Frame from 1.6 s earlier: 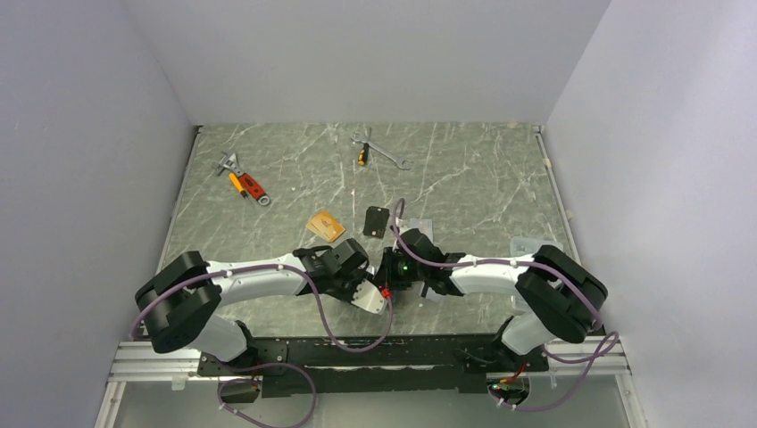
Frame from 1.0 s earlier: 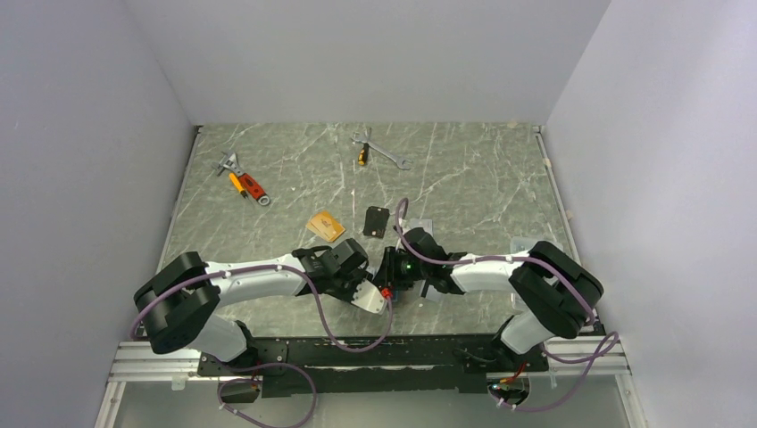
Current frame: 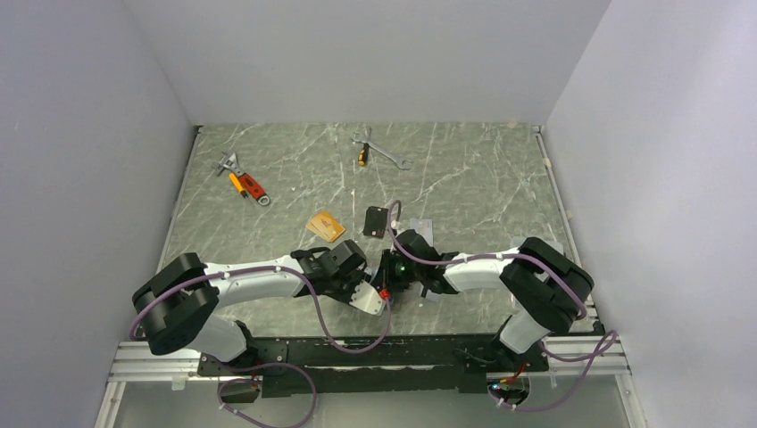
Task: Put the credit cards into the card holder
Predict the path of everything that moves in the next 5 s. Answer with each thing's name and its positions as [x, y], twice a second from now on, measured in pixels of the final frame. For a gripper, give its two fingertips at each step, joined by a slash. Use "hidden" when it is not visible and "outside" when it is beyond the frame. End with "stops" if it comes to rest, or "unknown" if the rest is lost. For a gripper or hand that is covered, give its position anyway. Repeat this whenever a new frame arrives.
robot's left gripper: [349, 276]/[344, 288] [350, 275]/[345, 287] [350, 275]/[346, 287] [350, 276]/[345, 288] [355, 259]/[343, 291] [304, 179]/[316, 215] [262, 175]/[287, 200] [267, 204]/[293, 221] [290, 208]/[312, 221] [297, 201]/[318, 219] [299, 208]/[320, 225]
robot's right gripper: [369, 288]/[369, 288] [368, 277]/[368, 277] [375, 276]/[375, 276] [370, 280]/[370, 280] [376, 276]/[381, 276] [388, 212]/[416, 219] [393, 214]/[417, 217] [351, 207]/[375, 207] [330, 210]/[345, 210] [329, 215]/[341, 217] [333, 220]/[344, 222]

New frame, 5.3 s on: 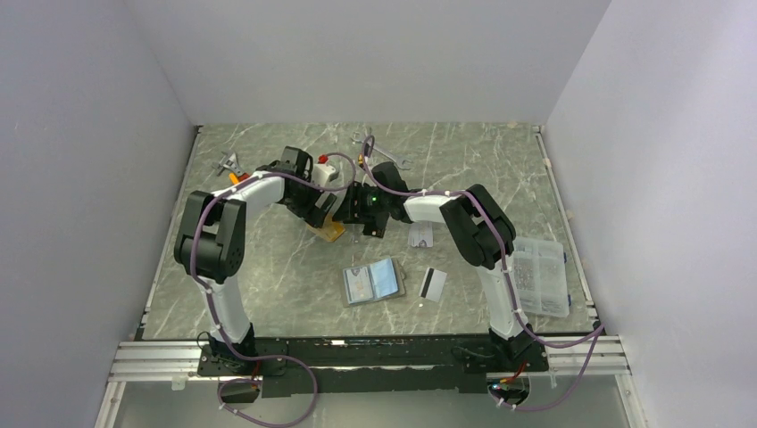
orange credit card: [329, 225] [330, 222] [332, 219] [332, 218] [333, 219] [334, 221] [335, 221] [336, 221] [345, 226] [364, 236] [383, 246]
robot's right gripper: [333, 220]/[343, 222] [334, 221]/[343, 223] [334, 221]/[343, 223] [335, 210]/[343, 213] [334, 216]/[339, 219] [335, 218]/[337, 220] [335, 218]/[335, 218] [340, 221]/[340, 221] [336, 209]/[336, 209] [338, 208]/[338, 208] [366, 218]/[366, 218]

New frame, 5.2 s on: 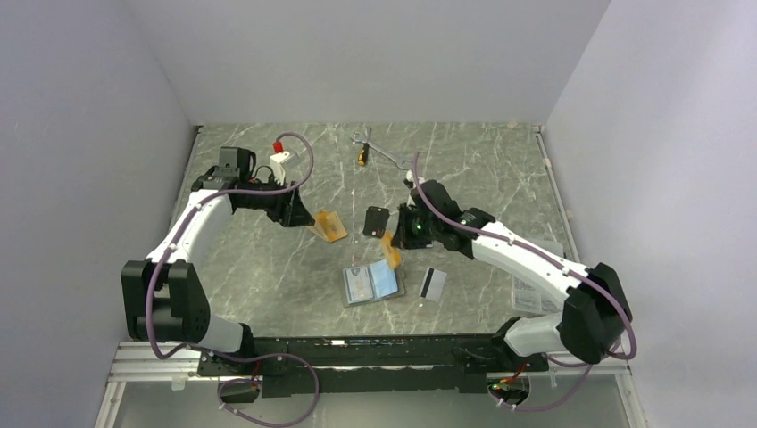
orange credit card: [390, 249] [418, 271] [416, 273] [414, 274] [412, 268] [400, 249] [371, 217] [358, 216] [347, 216] [343, 219] [355, 228]
robot's left gripper: [304, 213]/[314, 221] [298, 216]/[309, 226] [299, 216]/[309, 225] [300, 217]/[309, 226] [301, 217]/[309, 225] [324, 220]/[334, 236] [347, 222]/[346, 231] [346, 221]/[345, 226] [343, 214]/[342, 216] [341, 218]/[341, 218] [342, 219]/[341, 223]
robot's right gripper: [393, 243]/[393, 243] [420, 265]/[420, 265] [418, 266]/[418, 266] [410, 266]/[412, 266] [420, 264]/[420, 264] [400, 239]/[400, 239] [376, 212]/[376, 212] [364, 209]/[364, 209] [356, 211]/[356, 211] [346, 216]/[349, 216] [345, 218]/[345, 218]

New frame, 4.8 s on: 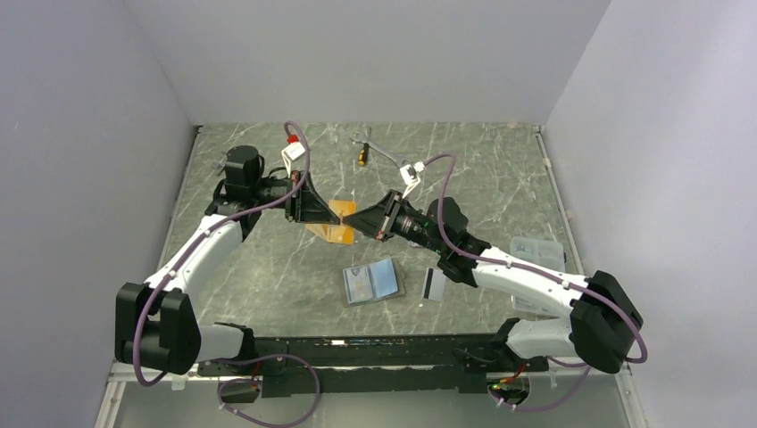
orange credit card: [342, 221] [385, 245] [405, 270] [410, 271] [410, 269] [406, 273] [404, 277] [404, 279] [402, 282] [400, 285] [400, 290]
robot's left gripper: [340, 220]/[340, 220] [352, 247]/[358, 260] [360, 285]/[362, 306] [366, 280]/[366, 297] [359, 281]/[357, 296] [364, 256]/[364, 274] [350, 259]/[353, 272] [349, 261]/[351, 272] stops
robot's right gripper: [343, 219]/[343, 219] [386, 235]/[386, 235] [403, 269]/[403, 269] [407, 273]/[407, 273] [410, 267]/[410, 267] [405, 263]/[405, 263] [404, 271]/[404, 271] [405, 276]/[406, 276] [402, 278]/[402, 278] [400, 277]/[400, 277] [402, 287]/[402, 287]

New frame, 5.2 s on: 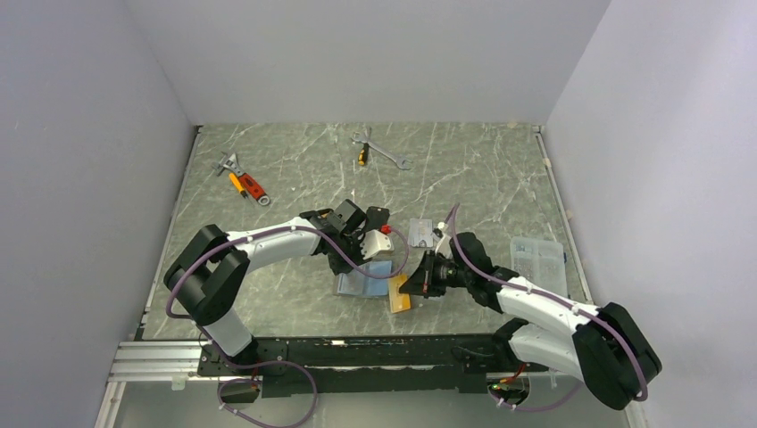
orange credit card: [400, 293] [397, 307] [397, 311] [395, 310] [393, 303] [392, 297] [391, 292] [384, 282] [379, 273] [378, 268] [376, 263]
robot's left gripper: [348, 267]/[349, 271] [348, 268]/[349, 271] [348, 268]/[349, 271] [348, 268]/[349, 271] [348, 269]/[349, 271] [348, 269]/[348, 271] [348, 270]/[348, 271] [348, 270]/[348, 271] [340, 271]/[341, 271] [335, 257]/[335, 258] [340, 267]/[340, 268]
robot's right gripper: [400, 289]/[400, 289] [398, 303]/[398, 303] [397, 307]/[397, 307] [395, 305]/[396, 305] [394, 297]/[394, 298] [396, 291]/[396, 291] [393, 286]/[393, 286] [387, 280]/[387, 280] [377, 271]/[377, 271] [370, 271]/[370, 271] [372, 254]/[372, 254]

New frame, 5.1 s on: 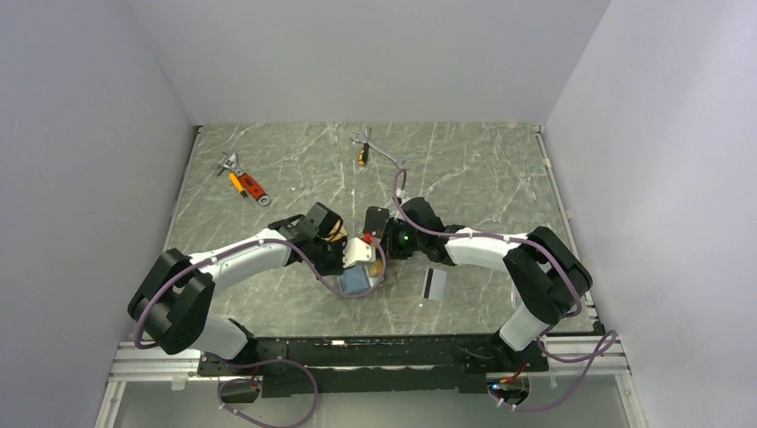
robot's right gripper: [374, 255]/[374, 255] [375, 263]/[375, 263] [391, 238]/[391, 238] [378, 246]/[378, 246] [371, 268]/[371, 268] [370, 264]/[370, 264] [368, 264]/[368, 264] [366, 261]/[366, 261] [371, 260]/[371, 260] [369, 264]/[369, 264] [368, 265]/[368, 265]

